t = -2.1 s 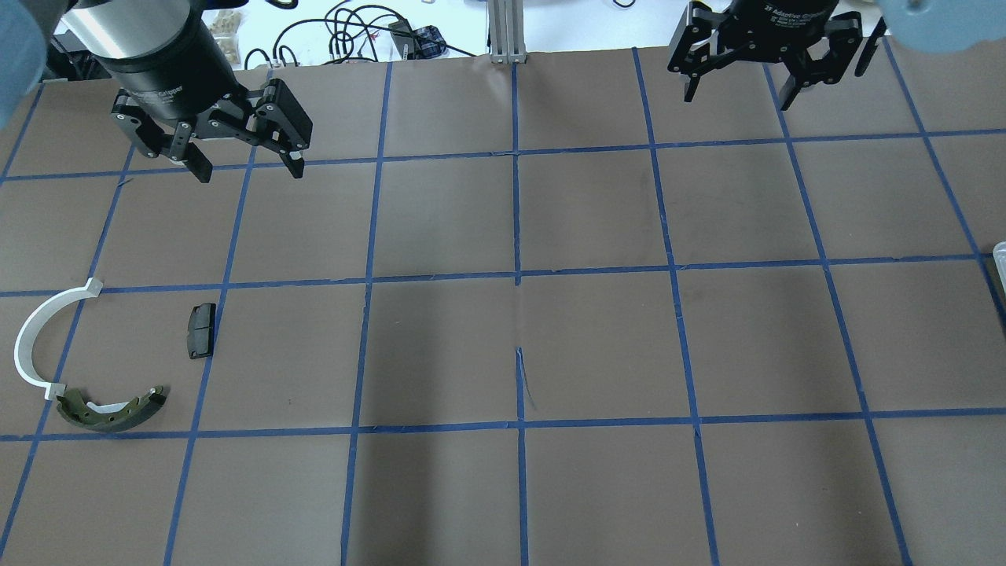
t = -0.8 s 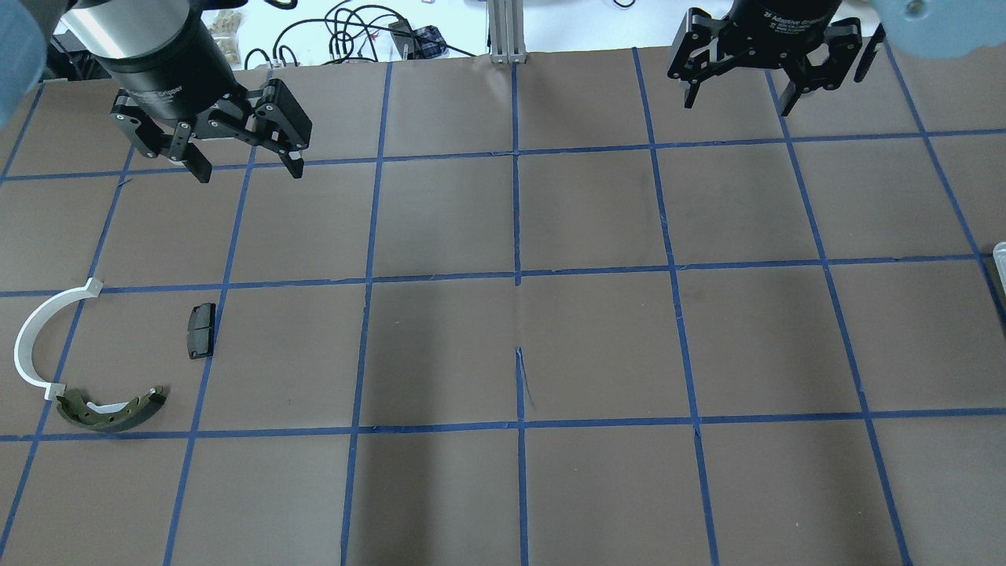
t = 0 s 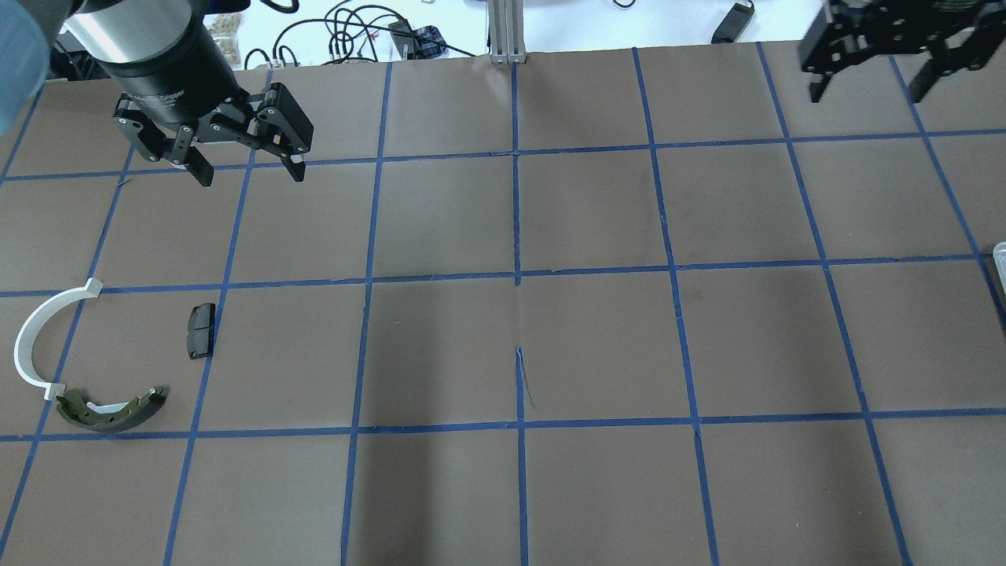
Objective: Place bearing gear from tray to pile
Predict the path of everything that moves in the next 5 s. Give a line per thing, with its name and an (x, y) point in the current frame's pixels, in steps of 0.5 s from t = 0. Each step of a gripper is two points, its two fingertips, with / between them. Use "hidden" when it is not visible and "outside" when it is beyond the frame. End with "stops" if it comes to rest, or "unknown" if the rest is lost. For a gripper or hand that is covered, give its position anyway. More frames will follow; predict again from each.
small black bearing gear: hidden hidden hidden hidden hidden hidden hidden hidden (959, 217) (802, 221) (603, 226)
robot's right gripper: (823, 96)/(916, 95) outside outside outside outside outside outside outside (1000, 221)/outside (753, 193)/(772, 200) (580, 215)/(597, 222)

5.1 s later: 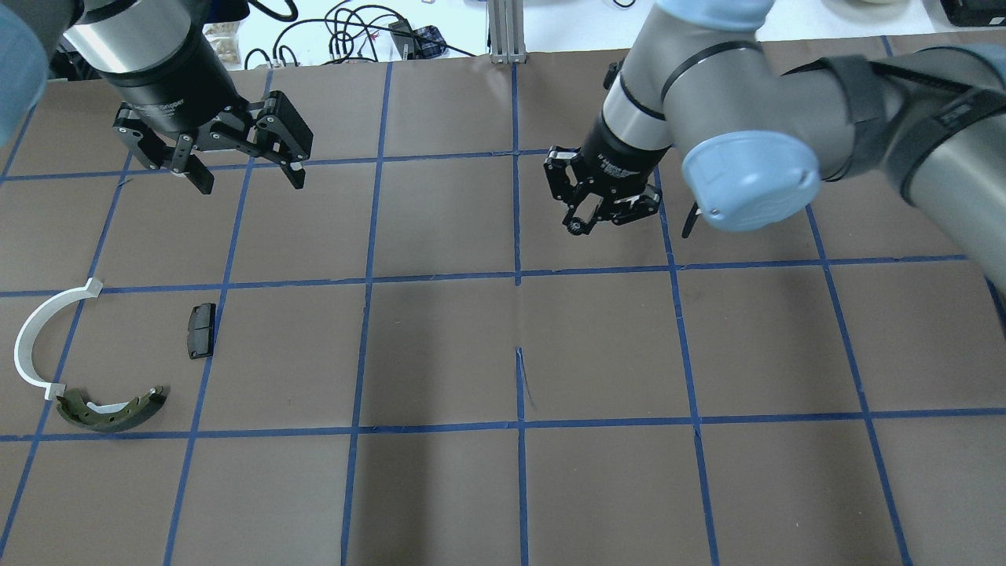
small black bearing gear: (577, 226) (519, 269) (509, 281) (488, 295) (487, 296) (487, 296) (487, 296) (487, 296) (487, 296) (487, 296) (477, 291)
robot's left gripper: (216, 188)/(299, 183) (216, 188)/(299, 183) (216, 188)/(299, 183) (217, 188)/(300, 183) (248, 188)/(327, 181) (383, 215)/(448, 212) (447, 261)/(507, 259) (457, 286)/(514, 282) (455, 293)/(508, 290) (457, 297)/(504, 293) (471, 300)/(495, 297)
robot's right gripper: (569, 222)/(585, 229) (510, 270)/(525, 275) (500, 242)/(535, 253) (594, 148)/(661, 165) (788, 113)/(865, 117) (1000, 173)/outside outside outside outside outside outside

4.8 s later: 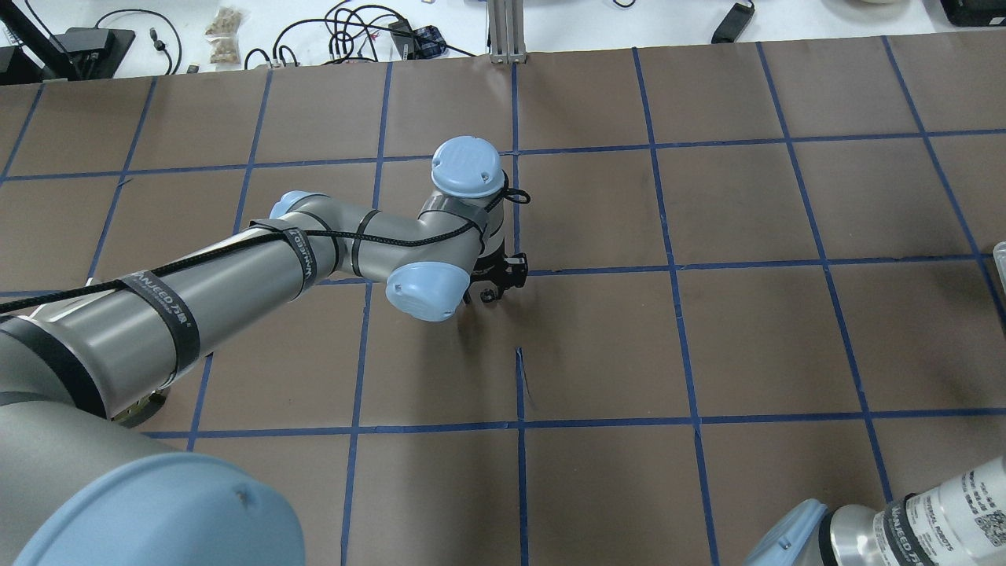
small black bearing gear: (487, 296) (463, 285) (399, 279) (267, 287) (186, 298) (163, 304) (163, 305) (163, 305) hidden hidden hidden
small black bearing gear: hidden hidden (898, 233) (688, 228) (554, 260) (512, 281) stops
robot's left gripper: (465, 299)/(499, 295) (472, 294)/(489, 291) (394, 276)/(411, 276) (260, 291)/(277, 293) (159, 300)/(176, 303) (147, 294)/(181, 299) (187, 268)/(240, 277) (310, 260)/(364, 265) (439, 265)/(493, 261) (481, 288)/(535, 284) (489, 276)/(539, 271)
robot's right gripper: outside outside (892, 233)/(910, 236) (669, 223)/(686, 227) (530, 264)/(545, 268) (507, 271)/(530, 277) (564, 174)/(626, 191) (678, 121)/(758, 126) (696, 168)/(779, 174) (695, 144)/(780, 147) (692, 145)/(778, 148)

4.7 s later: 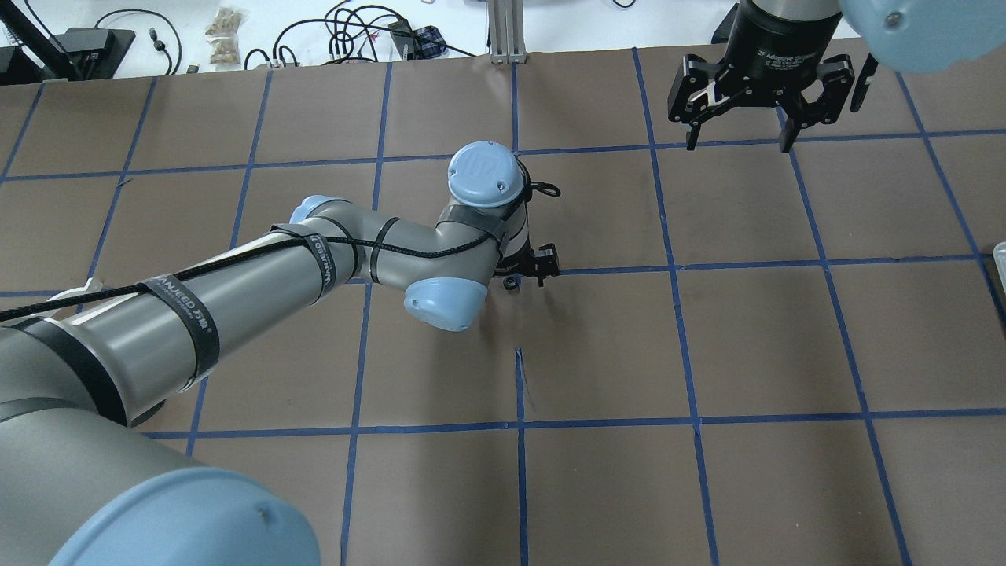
small black bearing gear: (511, 283) (511, 283) (511, 283) (503, 272) (379, 241) (223, 253) (130, 276) (120, 288) (135, 307) stops
robot's left gripper: (484, 286)/(537, 282) (488, 277)/(535, 272) (492, 285)/(524, 282) (494, 274)/(508, 273) (372, 240)/(387, 239) (219, 256)/(233, 257) (124, 277)/(137, 280) (113, 302)/(125, 304) (127, 308)/(140, 310) (120, 290)/(146, 293) (137, 201)/(190, 207)

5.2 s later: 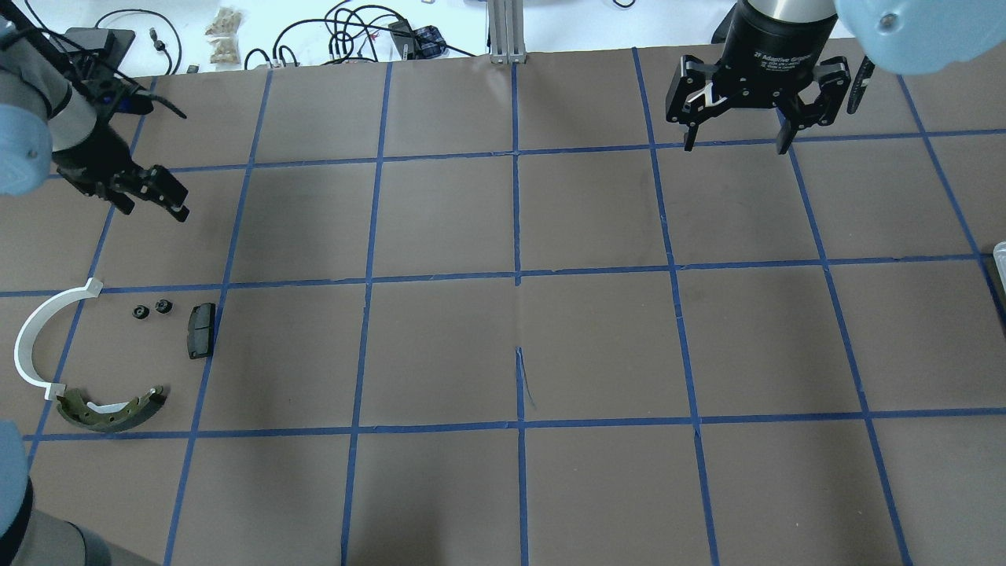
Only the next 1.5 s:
robot's left gripper: (163, 167)/(224, 168) (249, 136)/(326, 138) (222, 174)/(304, 174) (201, 183)/(283, 179)

